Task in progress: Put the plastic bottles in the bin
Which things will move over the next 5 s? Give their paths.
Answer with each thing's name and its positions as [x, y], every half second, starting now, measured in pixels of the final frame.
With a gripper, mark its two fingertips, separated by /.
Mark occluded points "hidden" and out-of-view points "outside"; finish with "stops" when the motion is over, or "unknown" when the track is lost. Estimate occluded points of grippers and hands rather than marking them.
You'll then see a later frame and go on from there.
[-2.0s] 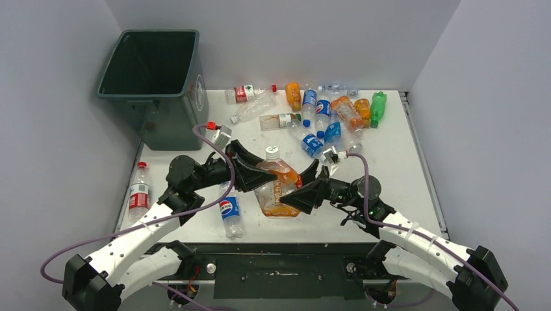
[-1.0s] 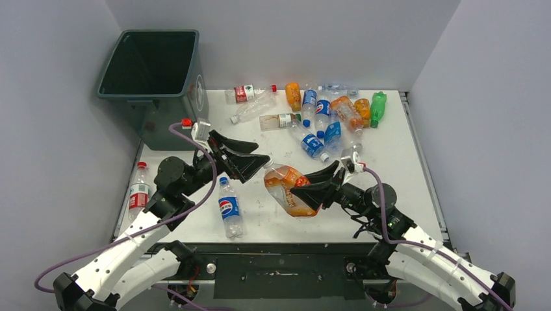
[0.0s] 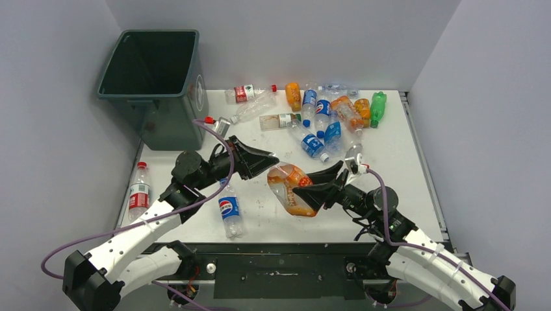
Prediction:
large crushed orange-label bottle: [291, 188] [267, 148] [200, 84] [147, 53] hidden hidden hidden hidden hidden hidden hidden
Pepsi bottle: [229, 209] [229, 209] [229, 209] [229, 209] [229, 209] [229, 209] [229, 209] [229, 209] [230, 209] [237, 205] [271, 179]
robot's left gripper: [276, 156]/[278, 158] [247, 120]/[252, 123] [161, 45]/[172, 44] [127, 29]/[137, 25] [133, 52]/[147, 46] [164, 44]/[200, 36] [220, 142]/[248, 149] [187, 159]/[215, 159] [180, 160]/[208, 158] [180, 160]/[209, 158] [188, 159]/[216, 158]
robot's right gripper: [293, 188]/[299, 176] [317, 179]/[331, 158] [334, 174]/[355, 171] [318, 184]/[339, 183] [317, 188]/[338, 188] [316, 186]/[338, 186] [285, 193]/[306, 186] [232, 216]/[251, 202] [226, 224]/[245, 210] [235, 223]/[246, 215] [267, 207]/[278, 199]

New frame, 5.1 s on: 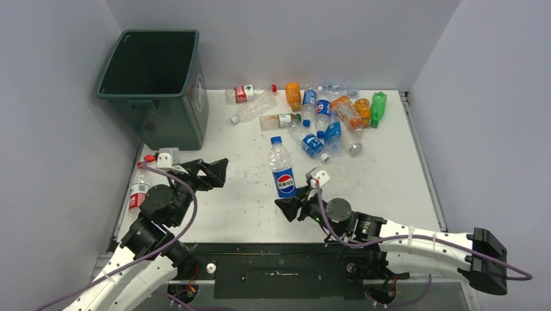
Pepsi bottle: [282, 171] [291, 178] [289, 183] [289, 184] [234, 127] [166, 64] [171, 89] hidden [171, 90] stops
robot's left gripper: [203, 159]/[227, 158] [258, 149]/[273, 153] [280, 149]/[288, 153] [289, 158]/[292, 160] [234, 101]/[243, 104] outside [173, 19]/[211, 14] [168, 114]/[203, 111] [151, 179]/[179, 176] [136, 180]/[162, 177] [129, 193]/[155, 189]
robot's right gripper: [276, 200]/[286, 192] [283, 207]/[292, 197] [281, 213]/[290, 201] [282, 212]/[292, 200] [277, 210]/[294, 189] [286, 204]/[307, 187] [289, 204]/[310, 188] [279, 208]/[300, 192] [273, 209]/[292, 193] [275, 207]/[294, 191] [279, 209]/[298, 193]

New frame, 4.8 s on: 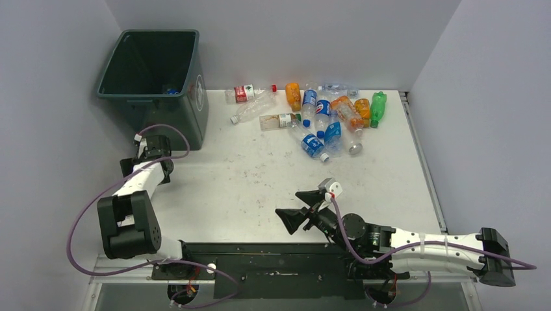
water bottle with red cap and label: hidden [152, 184] [140, 169] [141, 134] [231, 132] [258, 138] [259, 144] [260, 149] [269, 155] [275, 162] [269, 164]
robot's left gripper: [126, 189]/[152, 184] [135, 193]/[156, 190] [143, 183]/[150, 180] [139, 145]/[146, 139] [252, 124]/[257, 127] [268, 149]/[270, 155] [264, 150]/[266, 157] [265, 149]/[268, 156] [256, 142]/[265, 168] [249, 106]/[256, 131] [256, 121]/[259, 133]
robot's right gripper: [276, 209]/[296, 192] [280, 206]/[299, 191] [279, 207]/[298, 192] [275, 204]/[295, 187] [266, 199]/[286, 179] [262, 190]/[282, 171] [248, 183]/[270, 163] [250, 179]/[264, 166] [269, 177]/[283, 162] [271, 185]/[284, 170] [267, 189]/[280, 174]

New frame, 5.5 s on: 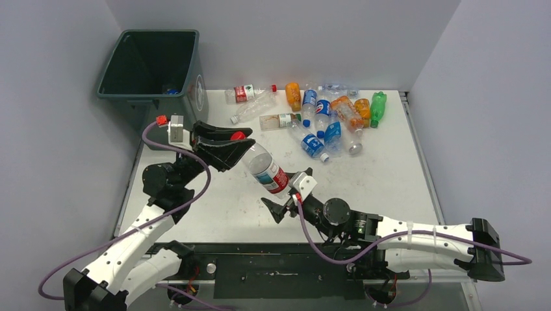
water bottle with red cap and label: [263, 168] [231, 124] [198, 81] [168, 36] hidden [148, 91] hidden hidden hidden hidden hidden
robot's left gripper: [251, 130]/[253, 137] [232, 123]/[237, 129] [189, 85]/[200, 87] outside [179, 34]/[217, 29] [240, 110]/[267, 124] [232, 138]/[258, 152] [230, 137]/[257, 150] [231, 137]/[258, 150] [231, 138]/[258, 151] [228, 139]/[255, 155]
robot's right gripper: [262, 197]/[282, 174] [272, 206]/[289, 180] [295, 196]/[319, 183] [296, 195]/[319, 184] [294, 195]/[317, 185] [320, 155]/[344, 160] [318, 153]/[340, 158] [311, 152]/[334, 154] [299, 156]/[321, 155] [306, 157]/[315, 157] [299, 162]/[308, 160]

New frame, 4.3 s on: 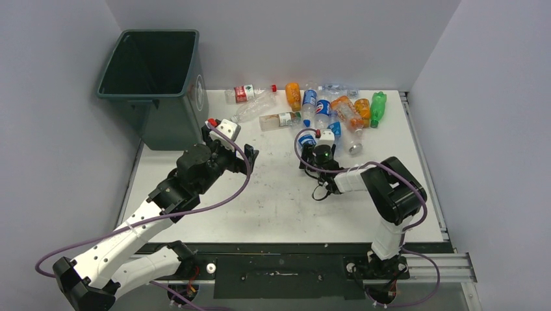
blue-label bottle with white cap: [306, 139] [301, 141] [295, 157] [286, 175] [284, 179] [286, 173] [290, 169] [291, 171] [296, 176] [297, 179] [296, 181]
robot's left gripper: [231, 137]/[258, 150] [229, 139]/[256, 152] [244, 154]/[262, 181] [272, 175]/[270, 200] [277, 174]/[276, 184] [282, 172]/[286, 186] [290, 175]/[294, 187] [292, 177]/[295, 190] [278, 168]/[284, 199] [293, 133]/[301, 158] [301, 148]/[307, 160]
robot's right gripper: [303, 157]/[318, 157] [305, 160]/[313, 160] [303, 177]/[311, 175] [299, 198]/[306, 195] [299, 203]/[304, 198] [303, 181]/[318, 164] [299, 172]/[312, 153] [278, 179]/[288, 161] [285, 178]/[292, 167] [287, 182]/[295, 170] [284, 185]/[291, 173]

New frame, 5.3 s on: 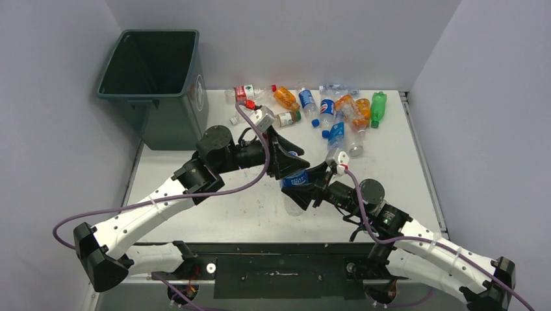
blue-label bottle with white cap: [294, 183] [296, 183] [282, 167] [235, 113] [167, 43] hidden [170, 88] stops
robot's left gripper: [305, 153]/[310, 163] [304, 155]/[311, 168] [301, 155]/[305, 162] [198, 70]/[209, 72] [112, 5]/outside [192, 32]/[230, 30] [241, 132]/[266, 146] [226, 143]/[253, 155] stops
robot's right gripper: [283, 187]/[291, 174] [284, 186]/[292, 174] [282, 193]/[295, 171] [321, 184]/[338, 166] [314, 184]/[335, 170] [314, 175]/[337, 169] [339, 148]/[361, 158] [356, 135]/[375, 150] [349, 131]/[367, 142] [343, 134]/[362, 145] [342, 136]/[357, 145]

